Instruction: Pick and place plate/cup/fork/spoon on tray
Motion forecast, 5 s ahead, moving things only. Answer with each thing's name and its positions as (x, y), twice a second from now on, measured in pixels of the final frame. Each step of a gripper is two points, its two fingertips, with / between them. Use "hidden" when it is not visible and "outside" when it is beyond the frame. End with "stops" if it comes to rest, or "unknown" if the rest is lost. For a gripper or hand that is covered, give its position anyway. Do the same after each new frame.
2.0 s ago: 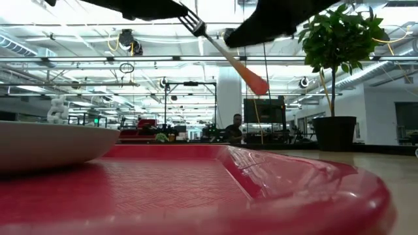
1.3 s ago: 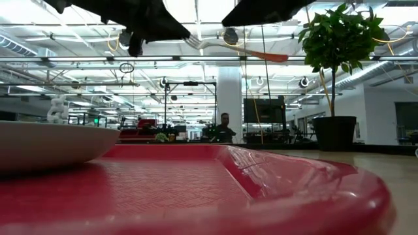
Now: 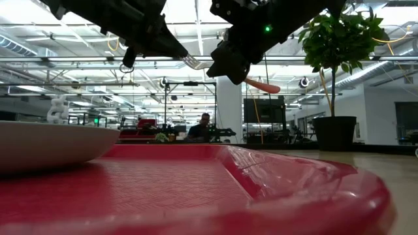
fork with orange handle: (232, 74) (231, 73) (231, 66) (232, 57) hidden hidden (150, 47) (162, 83) (178, 113) (178, 122) (161, 148)
robot's left gripper: (186, 53)/(186, 53) (186, 54)/(186, 53) (181, 33)/(186, 21) outside outside outside outside outside outside stops
robot's right gripper: (210, 73)/(214, 70) (212, 72)/(212, 71) (209, 73)/(209, 73) (194, 52)/(195, 52) (135, 10)/(136, 11) (142, 10)/(142, 11) (135, 17)/(136, 18) (145, 70)/(145, 71) (158, 92)/(159, 93) (159, 110)/(160, 111) (156, 112)/(166, 120)

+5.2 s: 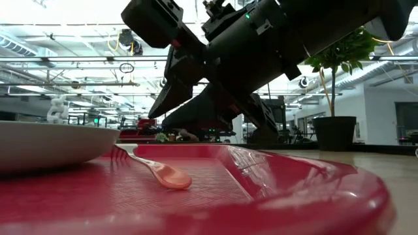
fork with orange handle: (152, 166) (152, 166) (152, 166) (149, 166) (149, 166) (147, 167) (155, 165) (164, 162) (167, 161) (173, 159) (181, 156)
robot's right gripper: (155, 113)/(166, 120) (137, 119)/(149, 127) (144, 135)/(155, 138) (140, 145)/(162, 144) (131, 144)/(154, 143) (135, 166)/(157, 162) (143, 169)/(152, 168) (155, 158)/(156, 158) (148, 152)/(157, 153) (147, 164)/(169, 161) (167, 161)/(169, 161)

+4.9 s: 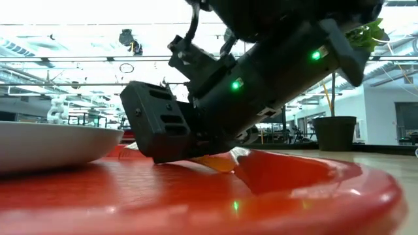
fork with orange handle: (180, 157) (184, 128) (197, 106) (209, 100) (209, 96) (205, 95) (199, 91) (196, 80) (193, 69) (190, 63) (190, 67)
red tray: (189, 193) (182, 190) stops
robot's left gripper: outside outside outside (114, 3)/outside (150, 58)/(117, 64) (150, 82)/(138, 88) (129, 85)/(127, 85) (116, 74)/(116, 74) (114, 72)/(113, 73) stops
robot's right gripper: (163, 162)/(169, 161) (174, 134)/(174, 134) (174, 106)/(174, 106) (183, 98)/(183, 98) (183, 95)/(183, 95) (181, 94)/(181, 94) (166, 91)/(172, 94) (138, 38)/(160, 63) (147, 37)/(167, 62) (146, 52)/(162, 71) (139, 68)/(153, 84)

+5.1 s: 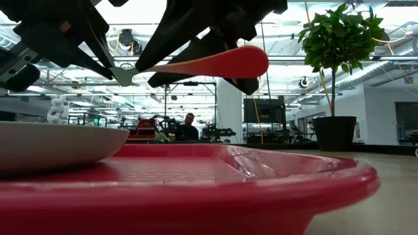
fork with orange handle: (189, 67) (198, 89) (203, 99) (164, 145) (162, 157) (160, 167) (160, 167) (160, 167) (158, 167) (154, 167) (148, 167)
robot's left gripper: (113, 73)/(111, 74) (124, 61)/(109, 71) (129, 34)/(105, 56) (109, 22)/(80, 41) (101, 18)/(68, 36) (96, 23)/(61, 40) outside outside (113, 11)/outside (115, 13)/(97, 1) (115, 12)/(97, 1)
robot's right gripper: (140, 69)/(151, 82) (153, 81)/(154, 82) (181, 75)/(181, 75) (158, 116)/(159, 116) (159, 124)/(164, 128) (153, 106)/(160, 112) (138, 77)/(142, 82) (151, 122)/(151, 122) (157, 171)/(157, 171) (153, 170)/(153, 170) (138, 134)/(138, 134)

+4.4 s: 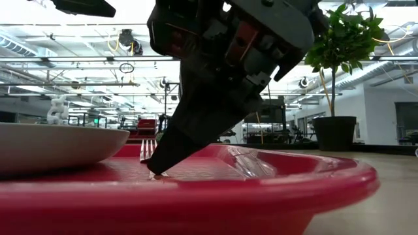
fork with orange handle: (155, 167) (149, 167) (144, 167) (138, 167) (132, 167) stops
robot's left gripper: (115, 13)/(97, 1) (115, 12)/(97, 1) (116, 11)/(98, 1) (117, 8)/outside (117, 8)/outside (117, 8)/outside (117, 8)/outside (115, 6)/outside (113, 6)/outside (110, 7)/outside (108, 8)/outside
robot's right gripper: (155, 172)/(155, 172) (138, 152)/(138, 152) (147, 156)/(147, 156) (129, 181)/(129, 181) (121, 178)/(121, 178) (117, 174)/(117, 174) (111, 165)/(111, 165) (178, 82)/(178, 82) outside outside outside

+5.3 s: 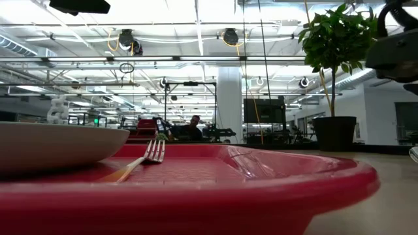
spoon with orange handle: (416, 157) (404, 162) (373, 156) (307, 127) (226, 106) (187, 113) (204, 143) (209, 149) (206, 156) (203, 162) (201, 166)
robot's left gripper: (108, 8)/outside (108, 8)/outside (108, 8)/outside (108, 8)/outside (108, 8)/outside (108, 8)/outside (106, 10)/outside (105, 10)/outside (105, 10)/outside (117, 22)/(98, 10) (132, 34)/(122, 23)
robot's right gripper: outside outside (358, 154)/(358, 154) (244, 105)/(244, 105) (207, 91)/(207, 91) (166, 93)/(166, 93) (190, 127)/(190, 127) (194, 130)/(196, 133) (192, 131)/(199, 137) (185, 120)/(190, 129) (195, 108)/(195, 108)

